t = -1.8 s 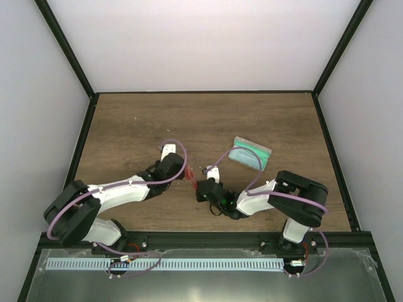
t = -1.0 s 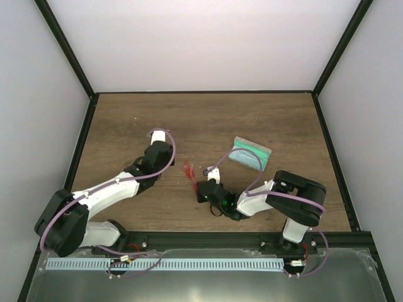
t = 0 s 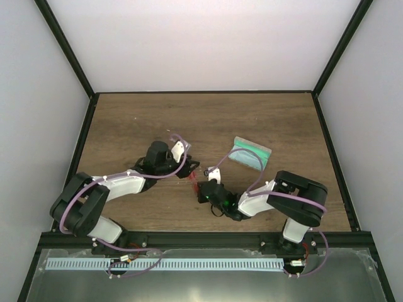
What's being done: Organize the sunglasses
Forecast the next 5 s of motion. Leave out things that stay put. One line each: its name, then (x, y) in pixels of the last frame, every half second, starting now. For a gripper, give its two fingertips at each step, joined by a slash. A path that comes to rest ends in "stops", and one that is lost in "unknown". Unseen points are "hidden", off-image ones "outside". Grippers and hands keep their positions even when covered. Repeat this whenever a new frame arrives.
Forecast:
red sunglasses: (194, 180) (196, 185) stops
robot's left gripper: (192, 156)/(199, 162) (191, 161)/(198, 166) (194, 164)/(201, 169) (199, 176)/(207, 182) (193, 162)/(204, 169) (176, 179)/(183, 181) (175, 186)/(179, 187) (174, 185)/(178, 187) (175, 186)/(177, 187) (180, 189)/(180, 189) (179, 189)/(179, 189)
robot's right gripper: (198, 183)/(200, 183) (204, 185)/(211, 184) (221, 184)/(231, 184) (233, 187)/(242, 188) (230, 185)/(241, 184) (220, 170)/(222, 170) (240, 165)/(241, 165) (246, 169)/(249, 170) (237, 163)/(241, 164) (215, 173)/(221, 172) (207, 165)/(207, 165)

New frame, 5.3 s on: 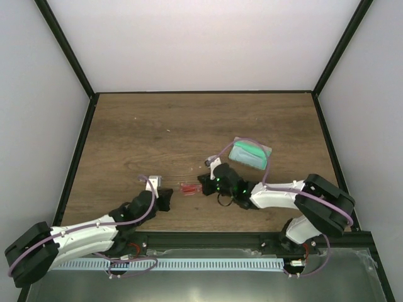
robot's left gripper: (172, 189)/(172, 189) (166, 183)/(167, 183) (164, 182)/(164, 182) (163, 184)/(164, 184) (165, 184)/(166, 184) (175, 187)/(177, 187) (183, 189)/(184, 190) (187, 196)/(189, 196) (191, 196)/(192, 197) (177, 188)/(179, 188) (171, 190)/(174, 191)
robot's right gripper: (198, 177)/(198, 177) (185, 192)/(185, 192) (180, 185)/(180, 185) (180, 177)/(182, 177) (191, 181)/(194, 180) (200, 186)/(208, 185) (203, 186)/(211, 185) (204, 187)/(211, 185) (204, 188)/(212, 187) (188, 190)/(199, 187) (192, 191)/(199, 190)

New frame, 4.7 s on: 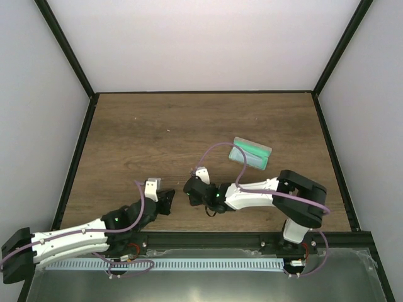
red sunglasses: hidden hidden hidden hidden (258, 169) (261, 169) (261, 169) (259, 169) (253, 167) (242, 171) (237, 180)
green-lined glasses case: (250, 154) (250, 154) (250, 154) (250, 154) (250, 154) (250, 154) (250, 154) (245, 154) (235, 155) (227, 157) (222, 159)
robot's left gripper: (172, 190)/(174, 191) (171, 191)/(173, 191) (171, 191)/(174, 192) (187, 166)/(190, 167) (218, 143)/(226, 148) (231, 151)/(236, 155) (236, 152)/(236, 152) (227, 154)/(228, 154) (218, 157)/(218, 157) (210, 166)/(210, 166) (212, 177)/(213, 177)
robot's right gripper: (189, 191)/(199, 189) (194, 191)/(198, 190) (195, 186)/(199, 185) (223, 175)/(227, 175) (252, 173)/(256, 174) (257, 172)/(261, 173) (257, 173)/(261, 174) (255, 174)/(259, 175) (250, 172)/(255, 173) (239, 178)/(244, 178) (236, 183)/(242, 184)

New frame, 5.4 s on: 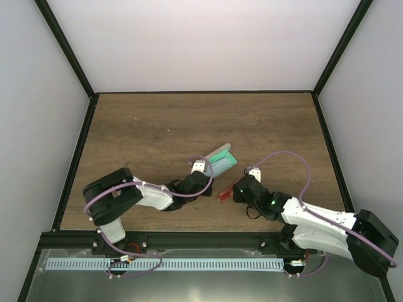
red sunglasses: (232, 189) (234, 190) (233, 190) (233, 191) (233, 191) (234, 190) (237, 192) (238, 192) (239, 191) (240, 188) (241, 186)
robot's left gripper: (210, 178)/(213, 179) (220, 187)/(224, 188) (216, 183)/(222, 185) (218, 187)/(224, 189) stops
robot's right gripper: (233, 186)/(241, 187) (235, 188)/(240, 189) (233, 186)/(242, 187) (234, 186)/(248, 189) (232, 181)/(244, 183) (237, 182)/(246, 183) (241, 180)/(244, 181) (238, 180)/(249, 182) (241, 183)/(246, 183) (243, 178)/(244, 179) (244, 178)/(246, 178)

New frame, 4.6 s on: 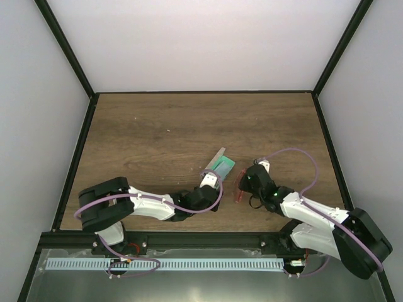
red sunglasses: (240, 186) (242, 186) (243, 184) (238, 184) (237, 183) (244, 184) (247, 185) stops
robot's left gripper: (217, 190)/(223, 192) (218, 189)/(224, 192) (218, 189)/(224, 192) (217, 190)/(223, 192) (214, 187)/(220, 190) (214, 188)/(220, 190) (214, 188)/(220, 191) (214, 188)/(220, 191) (213, 188)/(219, 190) (205, 187)/(211, 190) (203, 186)/(209, 188)
robot's right gripper: (244, 176)/(245, 177) (244, 176)/(246, 177) (245, 177)/(246, 177) (239, 176)/(240, 176) (238, 176)/(240, 177) (243, 176)/(251, 179) (250, 179)/(250, 179) (249, 177)/(253, 179) (243, 178)/(251, 180) (245, 183)/(251, 184) (246, 183)/(249, 183)

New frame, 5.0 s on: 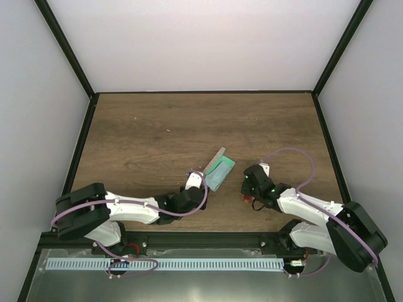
red sunglasses: (249, 186) (240, 178) (227, 173) (215, 170) (210, 169) (211, 172) stops
green-lined glasses case: (218, 169) (217, 169) (217, 169) (213, 167) (208, 166) (210, 167) stops
robot's left gripper: (203, 186)/(209, 188) (186, 179)/(194, 181) (177, 182)/(185, 183) (171, 183)/(180, 184) (171, 183)/(180, 184) (171, 183)/(180, 184) (171, 183)/(180, 184) (171, 183)/(180, 184) (171, 184)/(180, 185) (171, 184)/(180, 185) (176, 155)/(187, 156)
robot's right gripper: (247, 183)/(249, 183) (235, 173)/(237, 173) (221, 167)/(224, 168) (211, 164)/(214, 165) (210, 164)/(212, 165) (211, 167)/(213, 168) (211, 168)/(216, 170) (213, 168)/(220, 170) (213, 177)/(213, 177) (211, 172)/(211, 172) (227, 175)/(227, 175)

